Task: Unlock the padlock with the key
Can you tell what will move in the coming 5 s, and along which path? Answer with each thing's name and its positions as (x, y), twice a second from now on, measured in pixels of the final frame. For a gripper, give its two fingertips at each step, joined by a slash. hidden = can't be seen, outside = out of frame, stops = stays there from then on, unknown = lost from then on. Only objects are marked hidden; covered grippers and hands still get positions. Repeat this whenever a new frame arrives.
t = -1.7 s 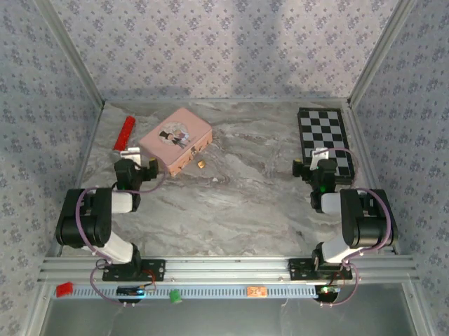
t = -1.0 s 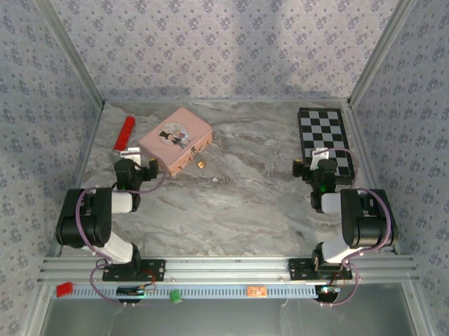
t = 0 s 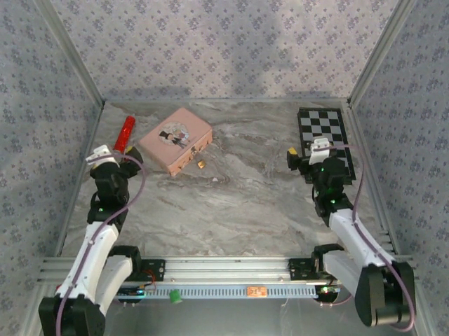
robot's left gripper: (104, 162)/(129, 149) (116, 177)/(136, 161) (167, 183)/(190, 181) (171, 181)/(194, 184) (169, 183)/(192, 187) stops
robot's right gripper: (293, 148)/(320, 144) (288, 150)/(313, 147) (289, 171)/(312, 177) (274, 209)/(301, 210) (281, 230)/(304, 234) (279, 229)/(301, 237) (272, 224)/(293, 231) (253, 207)/(274, 212) (267, 210)/(282, 210) (270, 214)/(278, 212) (274, 214)/(274, 214)

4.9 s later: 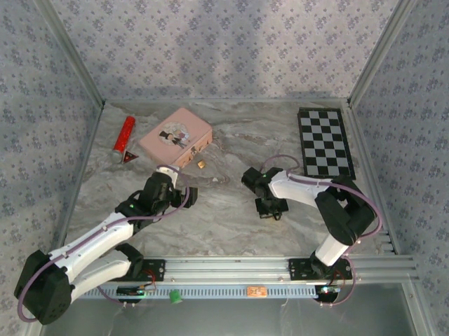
small silver key: hidden hidden (246, 176) (245, 172) (244, 166) (242, 162) (241, 162) (239, 164) (239, 164) (234, 164) (227, 174)
robot's left gripper: (170, 185)/(193, 189) (170, 185)/(193, 189) (188, 178)/(209, 185) (212, 172)/(224, 183) (228, 169)/(236, 180) (236, 165)/(241, 174) (236, 164)/(240, 170) (238, 166)/(239, 168) (237, 165)/(239, 168) (236, 167)/(236, 167) (224, 178)/(224, 178)
robot's right gripper: (273, 215)/(275, 214) (271, 209)/(271, 209) (248, 172)/(248, 173) (248, 170)/(248, 171) (248, 161)/(248, 161) (247, 159)/(247, 159) (246, 160)/(246, 160) (244, 161)/(244, 161) (243, 161)/(243, 161) (244, 162)/(244, 164) (250, 168)/(263, 163)

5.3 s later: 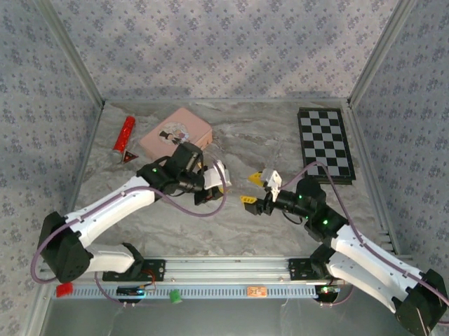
small silver key: (229, 188) (232, 199) (234, 203) (235, 203) (235, 204) (235, 204) (235, 204) (234, 200) (238, 196) (241, 185) (243, 176)
robot's left gripper: (226, 192)/(226, 193) (226, 207)/(226, 208) (227, 205)/(227, 206) (228, 205)/(228, 206) (229, 206)/(229, 206) (229, 205)/(229, 205) (228, 205)/(228, 206) (225, 194)/(226, 205) (226, 185)/(228, 194) (217, 171)/(221, 178) (207, 165)/(213, 171)
robot's right gripper: (240, 196)/(249, 179) (237, 208)/(239, 195) (234, 211)/(235, 201) (232, 211)/(233, 203) (232, 208)/(233, 200) (232, 207)/(232, 204) (233, 206)/(233, 206) (238, 201)/(238, 201) (241, 199)/(241, 199) (244, 184)/(244, 184) (247, 177)/(247, 177)

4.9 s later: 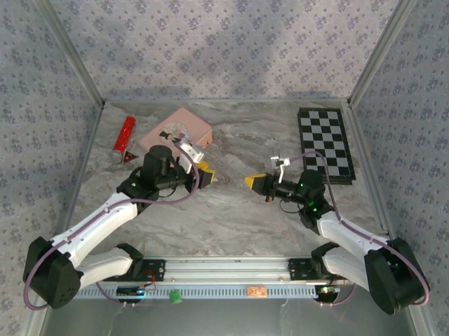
pink toy suitcase: (176, 140) (176, 140) (176, 140) (176, 140) (173, 135) (171, 132) (170, 131) (170, 130) (172, 132) (182, 136) (195, 141)
small brass padlock: hidden (201, 164) (201, 164) hidden hidden hidden hidden hidden (194, 156) (199, 164) (210, 171)
small silver key: (243, 178) (246, 169) (255, 170) (259, 174) (260, 175) (260, 176) (260, 175) (261, 176) (262, 176) (262, 182) (260, 190)
robot's left gripper: (208, 166)/(214, 172) (194, 162)/(203, 165) (189, 166)/(199, 164) (191, 166)/(202, 163) (191, 163)/(202, 160) (185, 153)/(196, 150) (188, 151)/(196, 146) (190, 150)/(193, 148) (190, 150)/(191, 150) (195, 160)/(195, 159) (212, 166)/(213, 166)
robot's right gripper: (246, 179)/(246, 179) (249, 170)/(249, 170) (258, 171)/(258, 171) (262, 175)/(262, 175) (263, 177)/(263, 177) (263, 178)/(263, 178) (263, 176)/(263, 176) (263, 177)/(263, 177) (264, 176)/(265, 176) (267, 185)/(267, 185) (261, 195)/(261, 195)

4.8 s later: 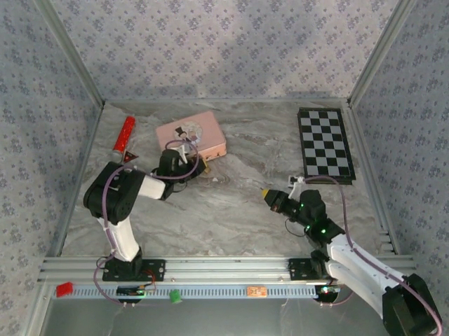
pink toy suitcase: (191, 139) (202, 144) (212, 150) (219, 153) (219, 153) (219, 153) (219, 153) (219, 152) (220, 152) (220, 154) (220, 156)
small brass padlock: (206, 169) (215, 175) (224, 181) (230, 184) (230, 185) hidden hidden hidden hidden hidden hidden
small silver key: (261, 189) (260, 191) (258, 193) (258, 193) (259, 192) (262, 191) (264, 190) (265, 191) (262, 192) (253, 194) (244, 196)
robot's left gripper: (205, 164)/(206, 163) (221, 172)/(222, 171) (226, 179)/(228, 178) (228, 181)/(231, 180) (228, 182)/(233, 180) (228, 181)/(235, 178) (229, 183)/(238, 180) (233, 181)/(238, 179) (231, 185)/(233, 184) (230, 190)/(232, 190) (231, 189)/(232, 188)
robot's right gripper: (264, 192)/(264, 192) (258, 199)/(258, 199) (260, 197)/(260, 197) (260, 198)/(260, 198) (261, 196)/(261, 196) (264, 195)/(264, 195) (267, 195)/(267, 195) (268, 194)/(268, 194) (267, 198)/(267, 198) (253, 207)/(253, 207) (245, 201)/(245, 201)

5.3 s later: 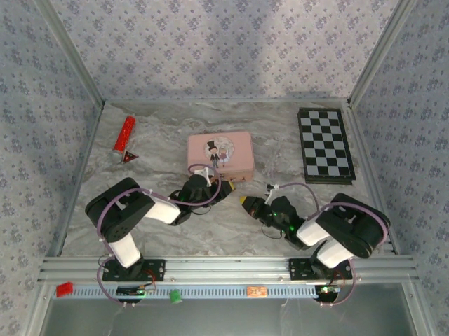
pink toy suitcase: (220, 158) (219, 155) (218, 150) (217, 146) (217, 145) (217, 144) (216, 143) stops
small brass padlock: (231, 184) (229, 182) (228, 179) (227, 176) (227, 175) (227, 174) (226, 173) stops
small silver key: (239, 197) (236, 190) (235, 185) (233, 181) (232, 180) (232, 179) (232, 178) stops
robot's left gripper: (231, 188)/(233, 187) (230, 185)/(231, 184) (230, 180)/(230, 179) (229, 177)/(230, 175) (229, 176)/(230, 175) (229, 175)/(230, 174) stops
robot's right gripper: (242, 199)/(242, 199) (240, 192)/(240, 192) (238, 188)/(238, 188) (237, 184)/(237, 184) (236, 183)/(236, 183) (236, 182)/(236, 182) (235, 181)/(235, 181) (236, 180)/(236, 180) stops

